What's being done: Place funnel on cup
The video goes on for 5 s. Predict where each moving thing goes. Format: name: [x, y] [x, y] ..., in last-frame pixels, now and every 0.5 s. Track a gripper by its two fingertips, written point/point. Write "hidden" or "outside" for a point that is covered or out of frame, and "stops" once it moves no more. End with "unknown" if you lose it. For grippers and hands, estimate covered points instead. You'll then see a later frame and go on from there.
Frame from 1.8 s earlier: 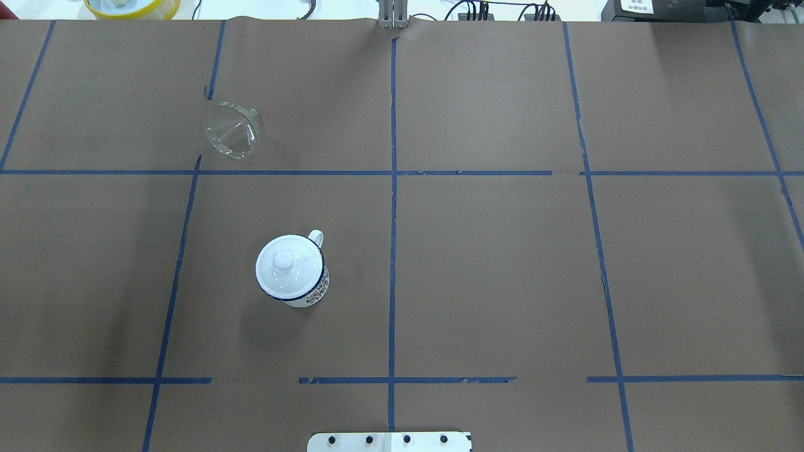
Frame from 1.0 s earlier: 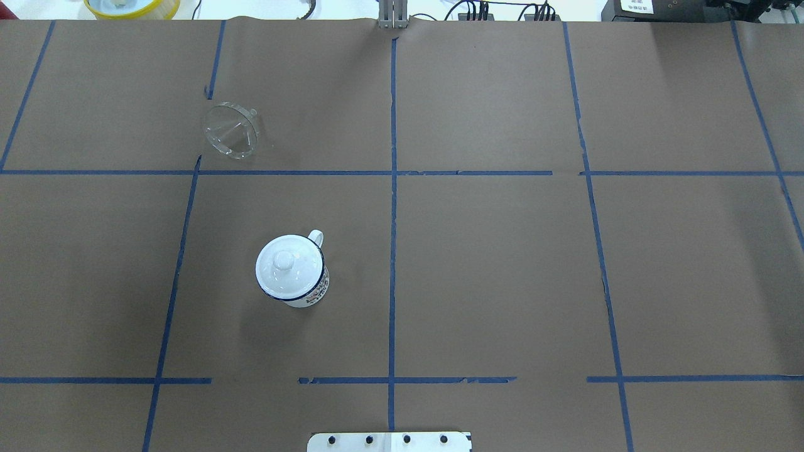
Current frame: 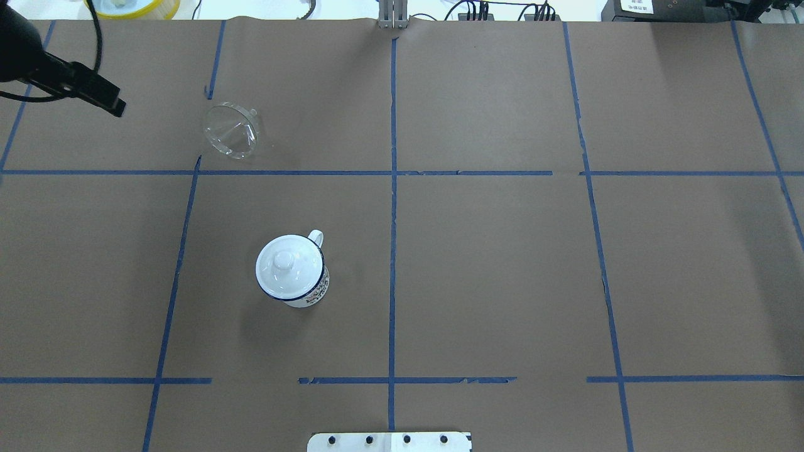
white round lid: [289, 266] [289, 266] [289, 266] [289, 266] [289, 266] [289, 266] [286, 265] [252, 234] [202, 228] [204, 250] [215, 257]
robot's left gripper: [63, 93]/[119, 112] [179, 171]/[238, 177] [230, 237]/[288, 236] [248, 261]/[301, 261] [260, 264]/[302, 263] [269, 263]/[303, 263] [275, 263]/[296, 262] [241, 232]/[264, 231] [184, 224]/[205, 224] [186, 249]/[205, 248] [203, 255]/[227, 255]

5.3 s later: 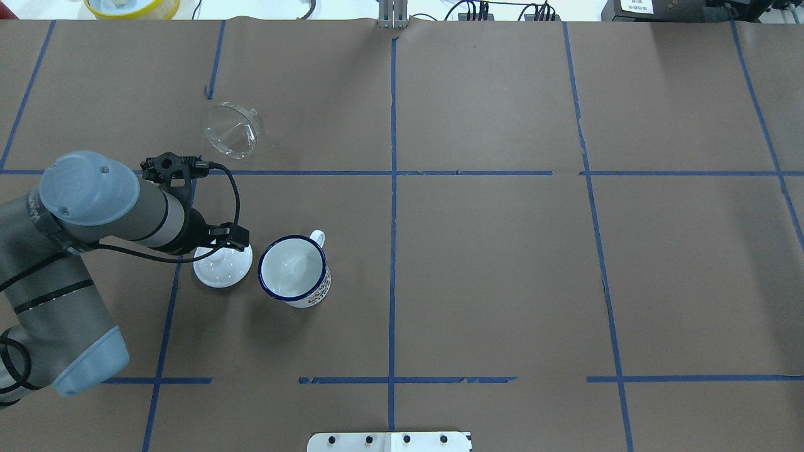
clear glass funnel: [232, 131] [232, 131] [232, 131] [232, 131] [232, 131] [238, 123] [230, 114] [211, 137] [226, 199] [265, 249] [285, 255]
robot's left gripper: [193, 248]/[239, 247] [196, 174]/[243, 159] [218, 134]/[248, 101] [229, 130]/[255, 97] [242, 123]/[255, 107] [254, 107]/[256, 105] [255, 81]/[257, 79] [227, 95]/[230, 92] [263, 185]/[267, 183] [304, 252]/[308, 251] [312, 258]/[316, 258]

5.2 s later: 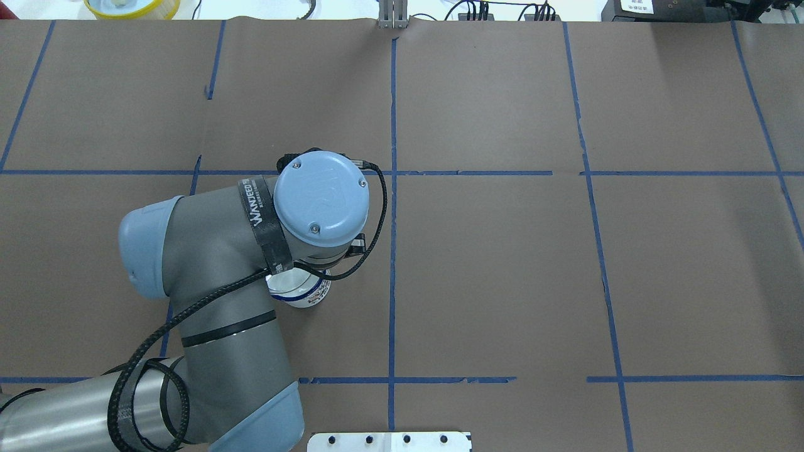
robot's left gripper: [313, 258]/[317, 258] [312, 259]/[316, 259] [296, 254]/[338, 254] [292, 238]/[349, 237] [244, 155]/[305, 152] [87, 66]/[149, 74] outside outside outside outside outside

